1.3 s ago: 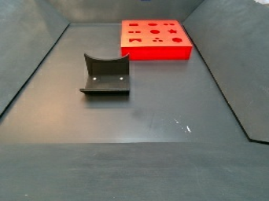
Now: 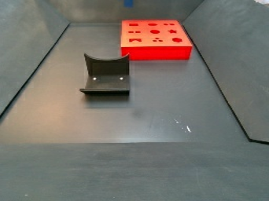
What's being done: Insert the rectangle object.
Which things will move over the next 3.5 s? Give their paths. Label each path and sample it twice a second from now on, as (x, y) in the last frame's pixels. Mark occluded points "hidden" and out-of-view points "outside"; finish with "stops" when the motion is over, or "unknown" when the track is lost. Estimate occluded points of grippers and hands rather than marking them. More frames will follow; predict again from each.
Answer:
blue rectangular peg: (129, 3) (128, 4) (128, 6) (131, 8) (135, 10) (134, 11) (132, 12) (134, 12)

